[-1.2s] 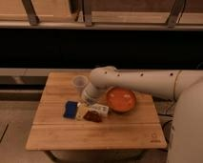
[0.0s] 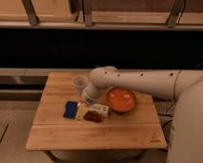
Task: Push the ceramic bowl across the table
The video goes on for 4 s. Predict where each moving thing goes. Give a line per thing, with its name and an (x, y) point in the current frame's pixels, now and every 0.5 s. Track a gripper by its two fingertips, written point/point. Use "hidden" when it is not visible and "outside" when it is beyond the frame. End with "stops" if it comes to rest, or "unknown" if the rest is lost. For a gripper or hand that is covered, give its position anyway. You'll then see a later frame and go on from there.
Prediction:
orange ceramic bowl: (121, 100) (121, 100) (121, 100) (121, 100) (121, 100) (121, 100) (123, 100) (129, 99) (134, 98)
robot's right gripper: (77, 120)/(82, 100) (77, 120)/(82, 100) (81, 121)/(85, 101) (96, 120)/(99, 102) (93, 121)/(95, 104) (95, 120)/(94, 103) (101, 119)/(98, 103) (117, 121)/(115, 105) (120, 118)/(119, 99)

